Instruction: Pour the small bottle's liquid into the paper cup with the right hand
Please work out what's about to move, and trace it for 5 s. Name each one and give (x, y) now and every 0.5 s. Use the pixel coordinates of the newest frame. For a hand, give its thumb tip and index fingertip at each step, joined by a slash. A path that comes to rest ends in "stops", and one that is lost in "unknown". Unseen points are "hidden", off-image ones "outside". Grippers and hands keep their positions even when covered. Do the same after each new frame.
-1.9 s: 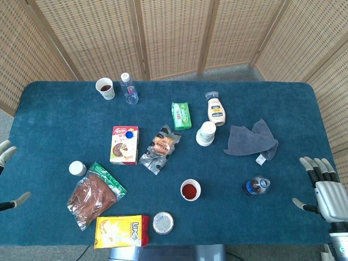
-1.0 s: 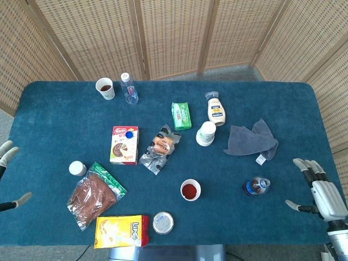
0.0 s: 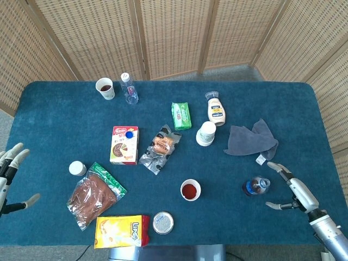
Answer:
small blue-labeled cola bottle: (256, 186) (256, 186) (256, 186) (256, 186) (255, 186) (256, 186) (258, 184) (258, 182) (254, 180) (248, 179) (240, 178)
left robot hand: (39, 195)/(29, 151) (43, 195)/(33, 151) (47, 194)/(37, 151) (47, 193)/(38, 149) (46, 192)/(35, 148) (46, 192)/(37, 149) (47, 192)/(38, 149) (47, 192)/(37, 149) (47, 193)/(37, 149) (47, 193)/(38, 149) (50, 193)/(41, 149)
right robot hand: (266, 203)/(268, 163) (261, 203)/(261, 164) (256, 202)/(255, 165) (252, 201)/(251, 164) (248, 200)/(248, 164) (252, 192)/(247, 170) (253, 189)/(249, 174) (251, 187)/(248, 175) (245, 185)/(243, 173) (240, 184)/(237, 172) (232, 185)/(228, 171)

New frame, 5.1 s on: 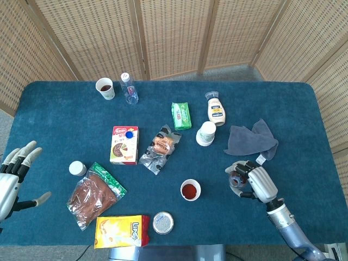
small blue-labeled cola bottle: (238, 178) (230, 179) (225, 177) (223, 176) (221, 176) (219, 176) (217, 175) (216, 173) (217, 172) stops
left robot hand: (51, 193)/(41, 149) (47, 194)/(38, 148) (45, 193)/(35, 148) stops
right robot hand: (231, 185)/(226, 172) (223, 188)/(217, 173) (219, 187)/(211, 172) (218, 186)/(211, 171) (216, 185)/(210, 172) (212, 183)/(207, 172) (208, 181)/(203, 172) (205, 180)/(201, 171) stops

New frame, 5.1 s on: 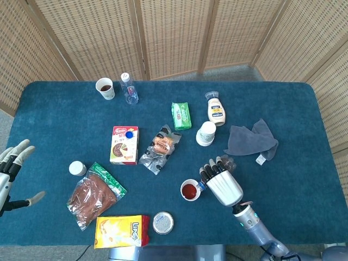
small blue-labeled cola bottle: (219, 171) (217, 172) (216, 171) (216, 171) (216, 171) (217, 172) (224, 166) (240, 157) (254, 154) (267, 159) (273, 163)
left robot hand: (44, 192)/(34, 147) (45, 192)/(34, 147) (45, 192)/(35, 147) (45, 192)/(35, 147) (44, 192)/(34, 147) (44, 193)/(34, 148) (45, 193)/(36, 148) (46, 194)/(38, 149) (48, 195)/(41, 150) (52, 195)/(46, 151) (55, 196)/(51, 152)
right robot hand: (204, 181)/(201, 171) (203, 182)/(200, 172) (202, 182)/(199, 171) (202, 182)/(199, 171) (202, 182)/(199, 171) (205, 180)/(201, 170) (215, 173)/(211, 161) (231, 164)/(229, 148) (244, 159)/(245, 145) (259, 162)/(258, 151) (266, 165)/(265, 155)

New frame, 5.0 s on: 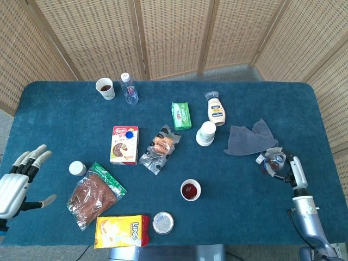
small blue-labeled cola bottle: (273, 163) (283, 163) (289, 162) (290, 163) (285, 165) (284, 165) stops
right robot hand: (266, 165)/(265, 155) (277, 163)/(275, 154) (283, 161)/(281, 153) (285, 161)/(283, 154) (280, 164)/(280, 153) (277, 166)/(284, 145) (271, 172)/(283, 145) (269, 174)/(281, 145) (268, 174)/(281, 142) (271, 171)/(285, 137) (275, 164)/(292, 129)

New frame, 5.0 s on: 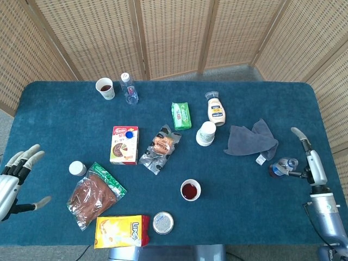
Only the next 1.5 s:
left robot hand: (50, 198)/(44, 152) (47, 199)/(41, 153) (45, 201)/(37, 156) (28, 202)/(13, 158)
right robot hand: (275, 164)/(292, 129) (267, 170)/(278, 130) (275, 177)/(282, 137) (291, 184)/(299, 145)

